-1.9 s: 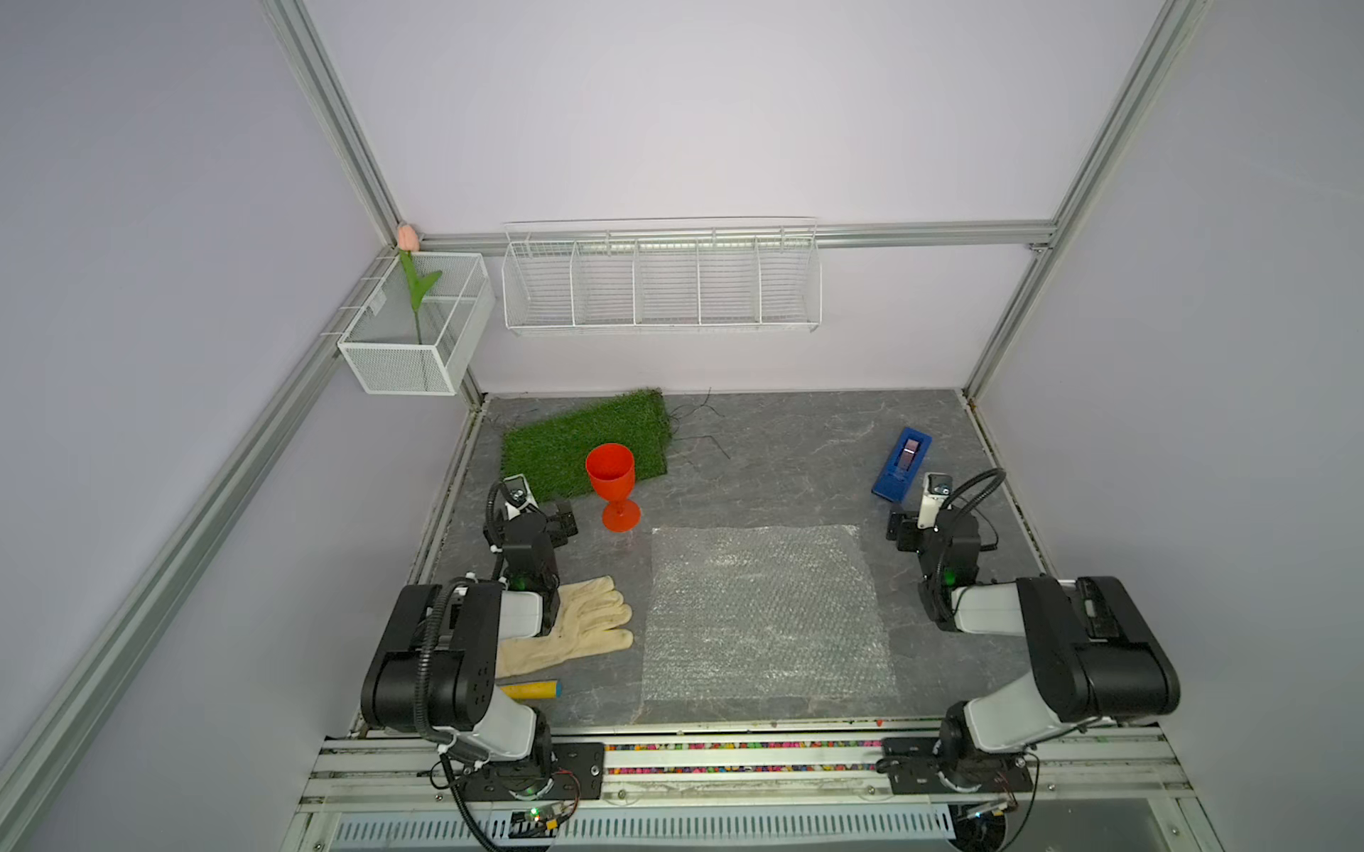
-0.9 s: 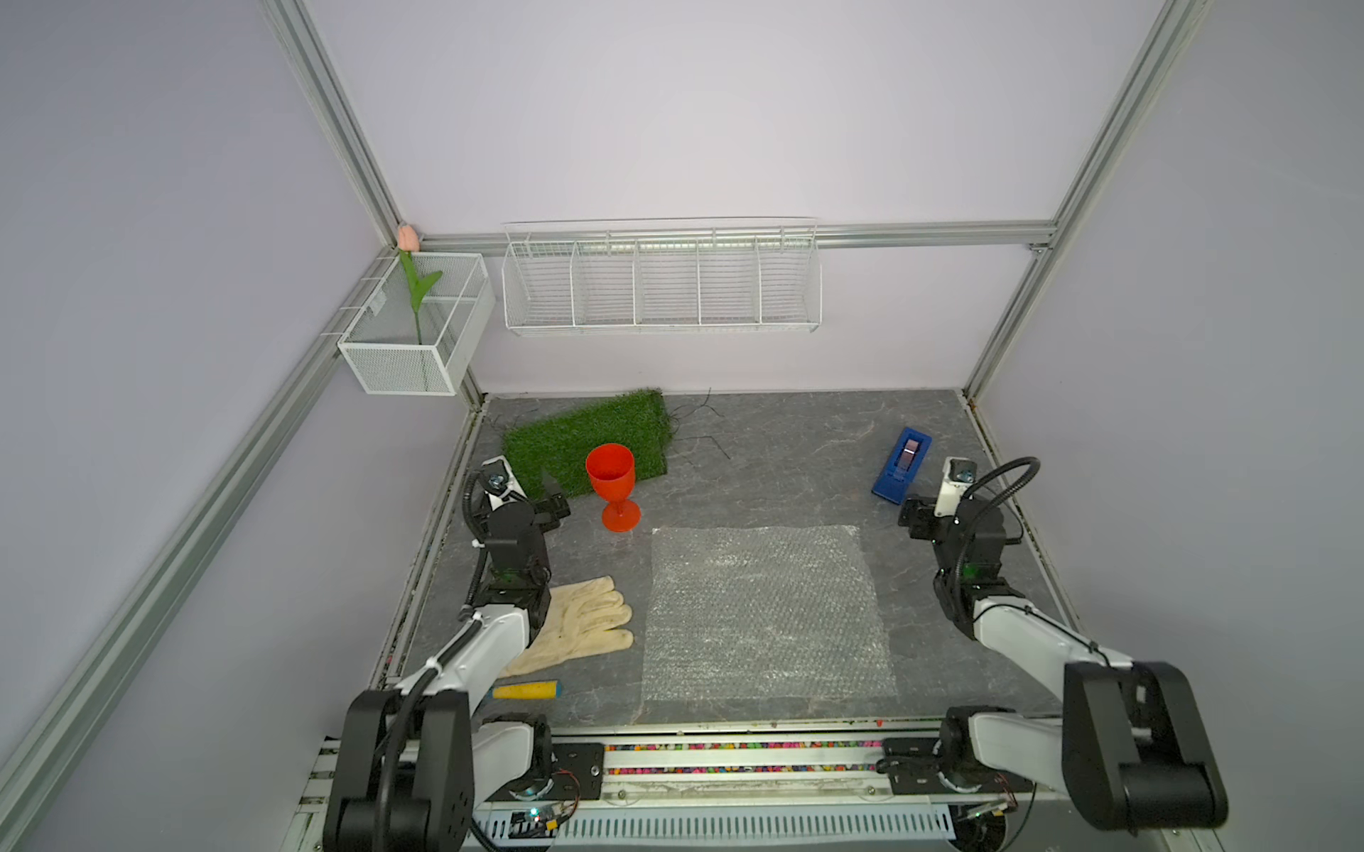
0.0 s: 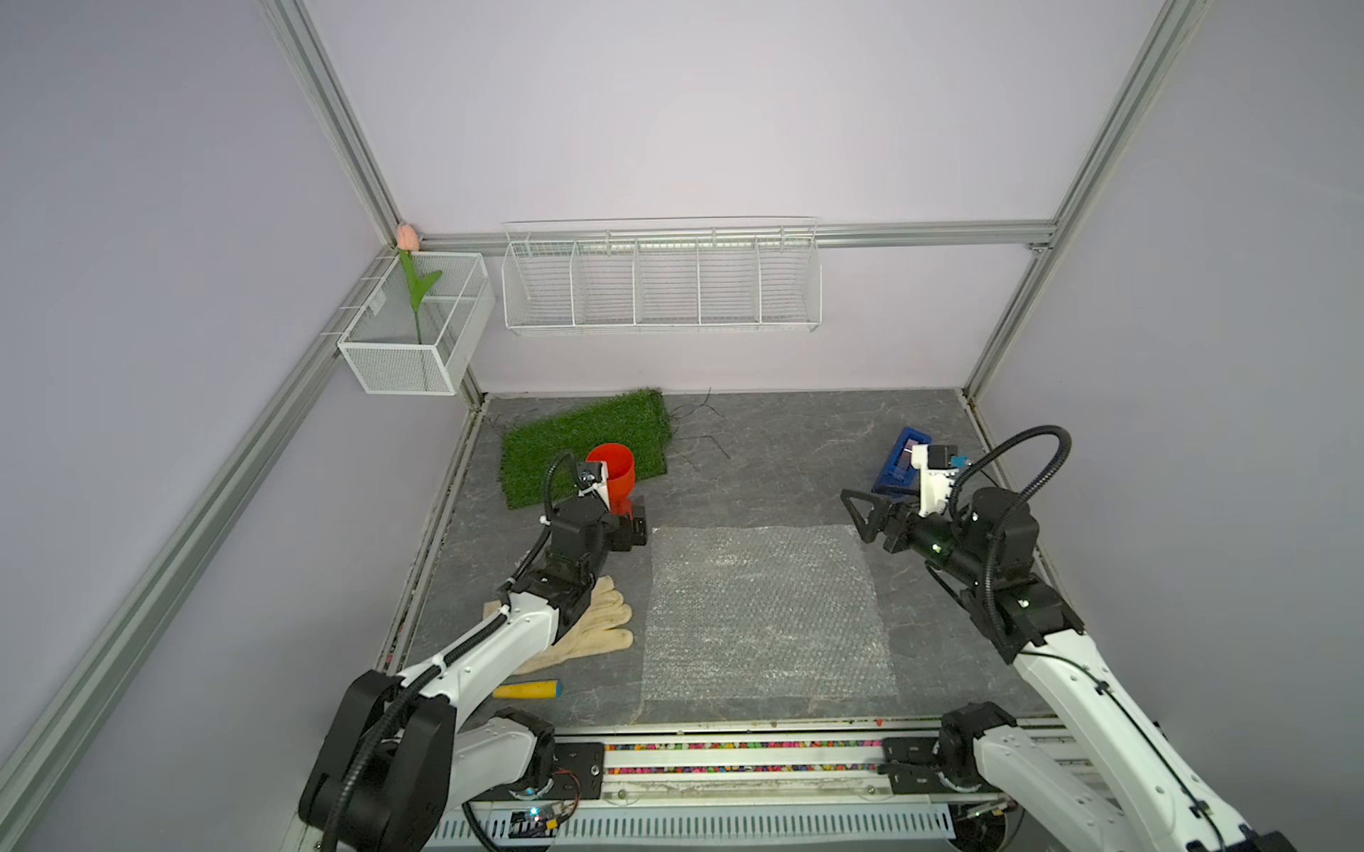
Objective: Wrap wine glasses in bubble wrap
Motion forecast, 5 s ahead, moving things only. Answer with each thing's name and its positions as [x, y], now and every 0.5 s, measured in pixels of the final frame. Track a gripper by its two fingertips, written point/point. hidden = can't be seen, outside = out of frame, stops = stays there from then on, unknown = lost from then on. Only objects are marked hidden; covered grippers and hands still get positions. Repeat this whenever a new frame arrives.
red wine glass: [614, 481] [616, 481] [622, 478] [635, 466] [664, 561] [682, 613] stops
left gripper: [641, 541]/[639, 507] [639, 511]/[631, 484] [640, 501]/[630, 477] [646, 492]/[637, 460] [682, 545]/[668, 530] [703, 584]/[686, 571] [708, 582]/[689, 568] [702, 562]/[688, 546] [657, 583]/[655, 554] [651, 630]/[644, 610] [657, 629]/[651, 614]
right gripper: [865, 539]/[842, 494] [865, 545]/[840, 498] [863, 547]/[838, 503] [863, 545]/[838, 503] [851, 553]/[825, 515] [833, 564]/[808, 535] [826, 566]/[805, 542] [814, 571]/[793, 550] [786, 576]/[762, 555] [766, 581]/[743, 562] [759, 576]/[737, 559]

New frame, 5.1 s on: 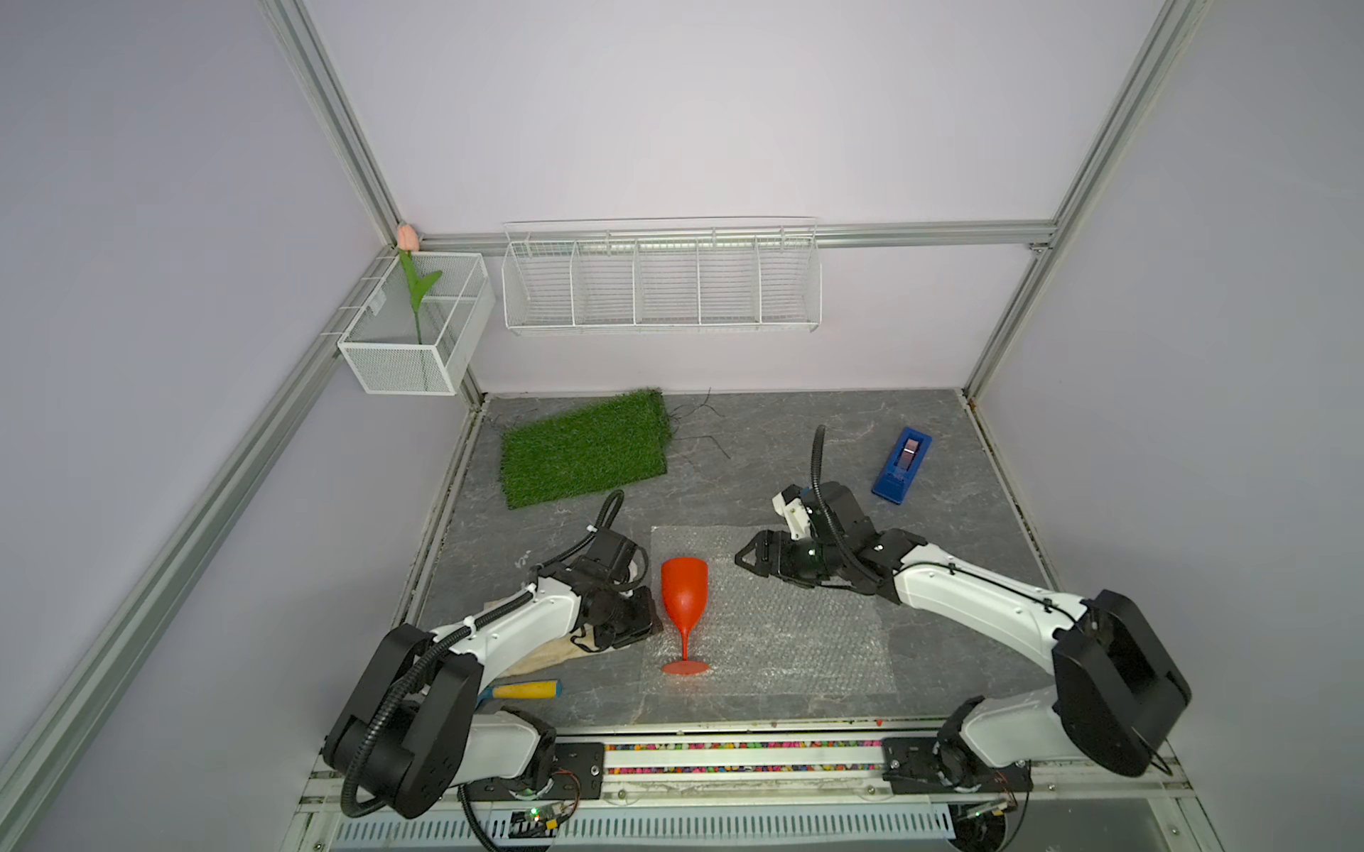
red wine glass: [684, 607] [692, 606] [714, 603] [742, 604] [758, 607] [762, 609] [765, 609] [767, 609] [769, 609] [777, 609] [782, 609]
clear bubble wrap sheet: [765, 611] [769, 611] [779, 609] [795, 606] [800, 605] [803, 605] [805, 605] stops
left gripper: [659, 628]/[652, 616] [662, 622]/[659, 614] [685, 607]/[681, 601] [730, 600]/[727, 593] [771, 610]/[767, 604] [783, 614]/[781, 608] [790, 614]/[786, 607] [795, 603]/[790, 592] [801, 591]/[795, 574] [766, 571]/[765, 556] [770, 582]/[766, 569]
right gripper: [757, 575]/[735, 558] [753, 578]/[733, 561] [752, 584]/[735, 569] [763, 585]/[747, 569] [777, 584]/[765, 569] [781, 584]/[772, 572] [782, 591]/[774, 580] [790, 596]/[782, 586] [799, 600]/[792, 592] [805, 612]/[800, 601] [806, 617]/[803, 603]

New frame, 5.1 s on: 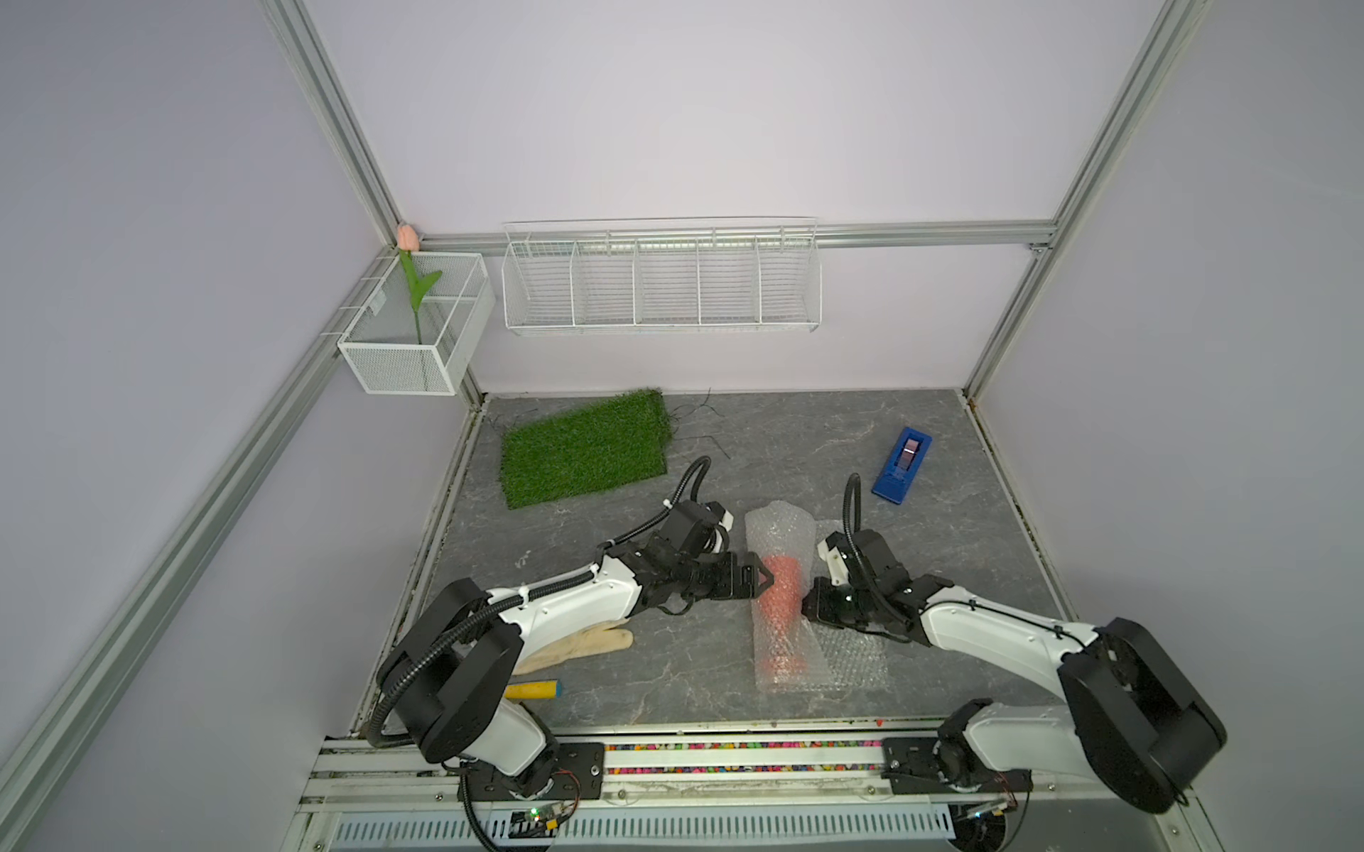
red wine glass: [782, 609] [782, 609] [778, 607] [778, 605] [775, 604] [767, 602] [757, 601] [749, 603] [742, 600] stops
clear bubble wrap sheet: [816, 603] [816, 603] [812, 601] [810, 599] [808, 598] [798, 596] [783, 594] [768, 594] [755, 592] stops

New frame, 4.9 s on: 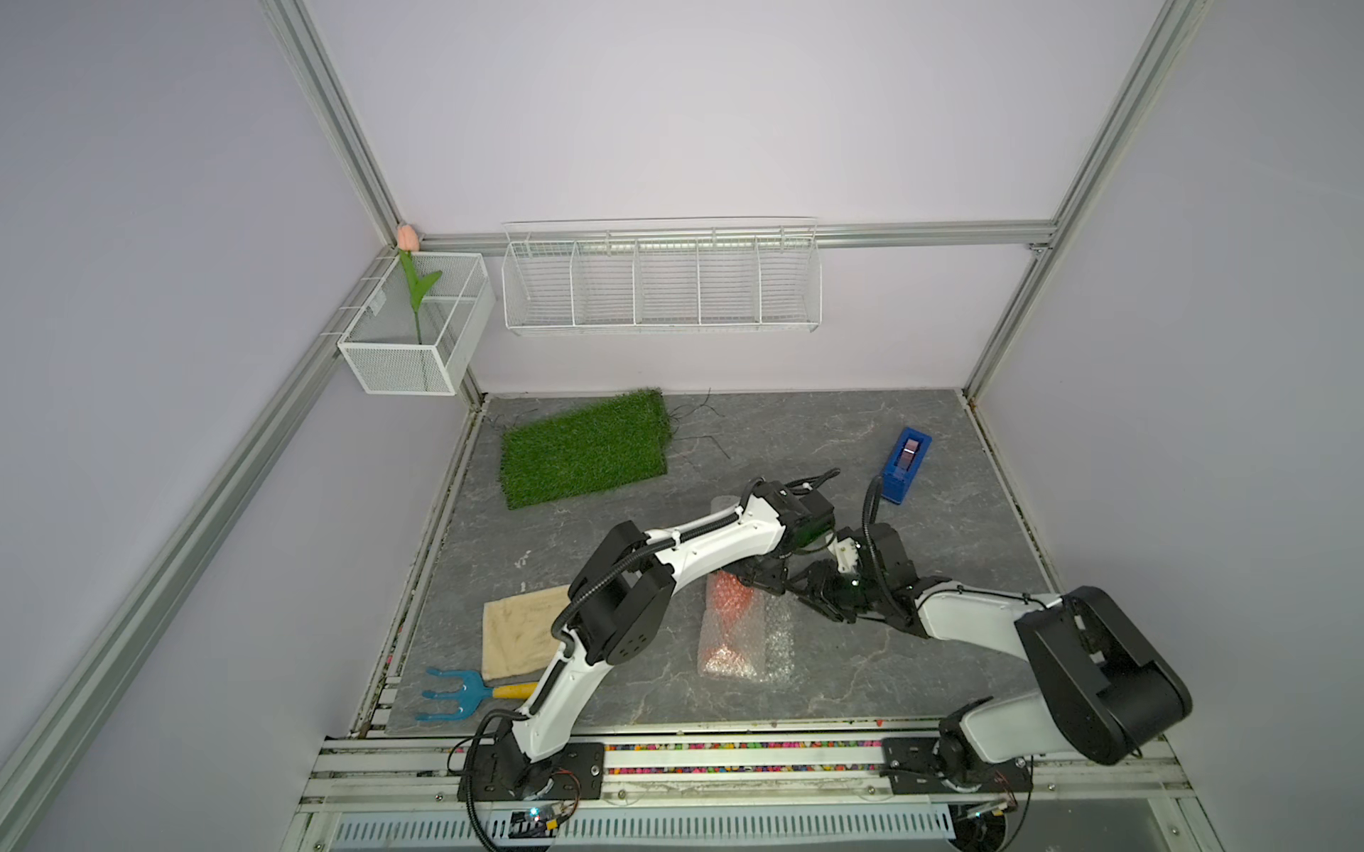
red wine glass: [733, 601] [738, 611] [743, 622] [748, 633] [751, 630] [756, 621] [765, 604] [766, 596] [770, 606] [773, 616] [763, 609]
clear bubble wrap sheet: [748, 594] [754, 606] [761, 617] [767, 628] [770, 626] [774, 618] [781, 604] [784, 596] [789, 604] [794, 614] [782, 607]
left gripper: [776, 594]/[748, 581] [779, 595]/[753, 586] [781, 596]/[758, 590] [784, 596]/[763, 594] [782, 590]/[762, 589] [781, 579]/[762, 579] [784, 563]/[766, 563] [784, 553]/[767, 553] [783, 564]/[766, 565] [787, 580]/[769, 581] [782, 565]/[766, 564]
right gripper: [797, 596]/[786, 584] [797, 596]/[787, 580] [797, 596]/[788, 577] [797, 596]/[789, 573] [793, 583]/[783, 565] [790, 568]/[780, 552] [789, 549]/[778, 532] [792, 542]/[781, 527] [786, 553]/[775, 536] stops

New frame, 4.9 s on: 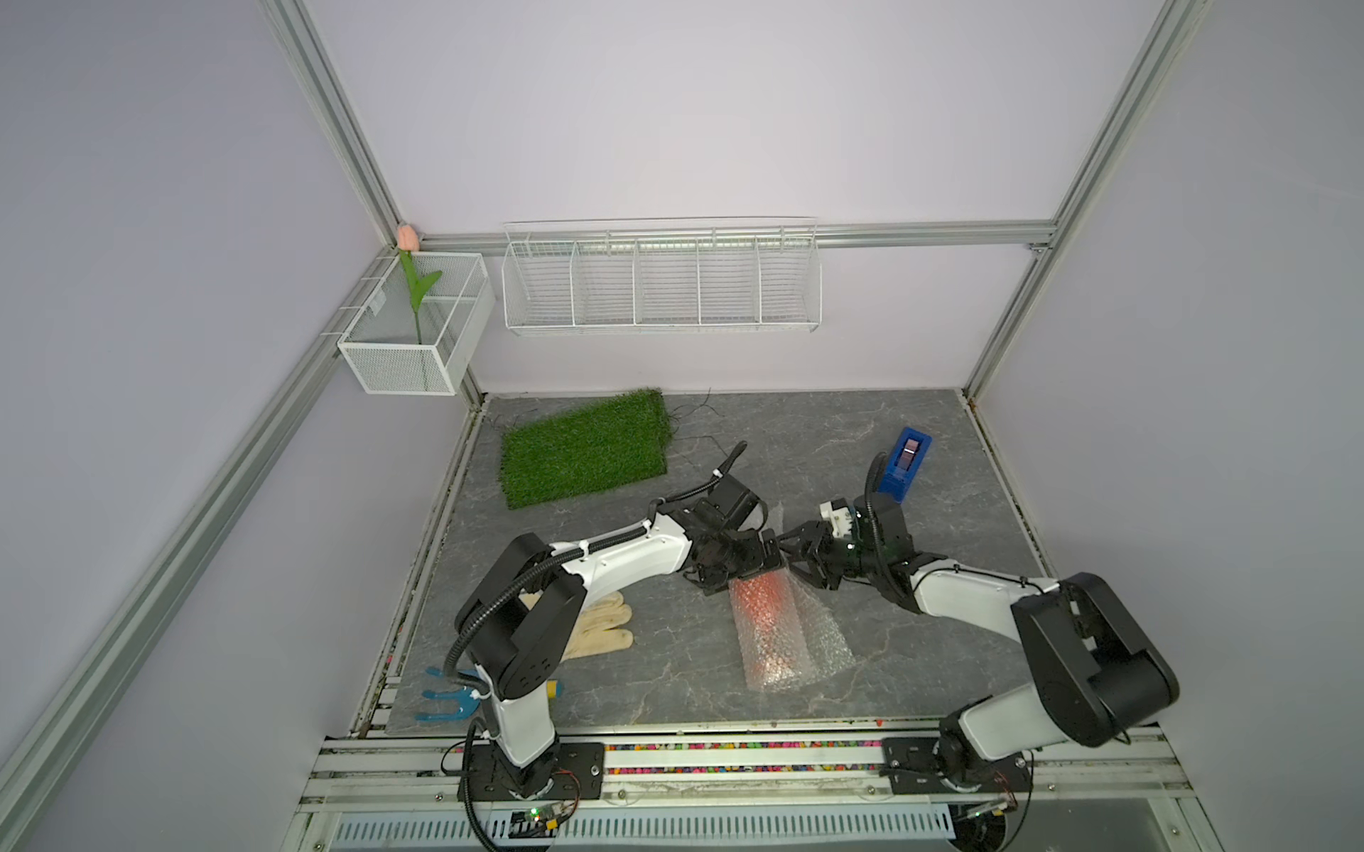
left gripper: [782, 564]/[765, 564] [782, 567]/[767, 564] [779, 567]/[769, 563] [778, 565]/[769, 561] [782, 563]/[773, 559] [787, 567]/[778, 559] [793, 579]/[783, 560] [799, 592]/[789, 562] stops
right gripper: [786, 556]/[776, 541] [786, 556]/[774, 541] [788, 561]/[775, 545] [821, 556]/[806, 540] [824, 581]/[811, 568] [819, 599]/[808, 589] [816, 596]/[808, 587] [813, 593]/[808, 585] stops

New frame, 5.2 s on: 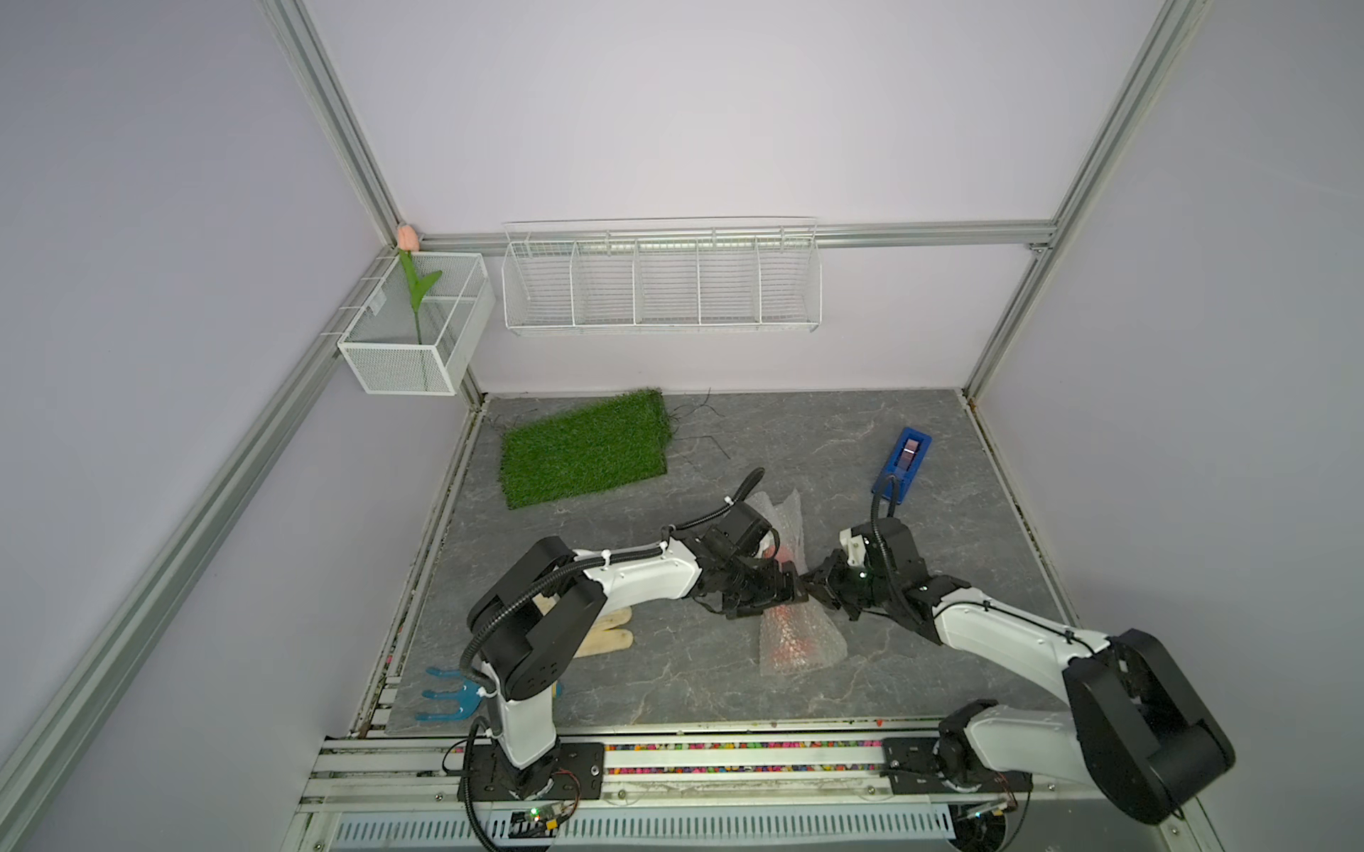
clear bubble wrap sheet: [795, 586] [799, 584] [810, 579] [802, 578] [795, 577] [787, 575] [780, 573] [777, 573] stops
left gripper: [806, 596]/[795, 571] [795, 601]/[789, 588] [795, 599]/[789, 588] [795, 599]/[789, 588] [795, 599]/[789, 588] [792, 599]/[784, 583] [789, 603]/[769, 569] [792, 600]/[771, 566] [794, 602]/[771, 567] [791, 609]/[770, 573] [779, 610]/[764, 585]
right gripper: [808, 588]/[801, 577] [806, 586]/[795, 573] [840, 588]/[829, 577] [830, 590]/[822, 580] [821, 592]/[814, 584] [802, 595]/[798, 589] [797, 590]/[793, 584] [796, 594]/[790, 585] [793, 595]/[786, 584] [790, 593]/[780, 579] [782, 587]/[770, 574]

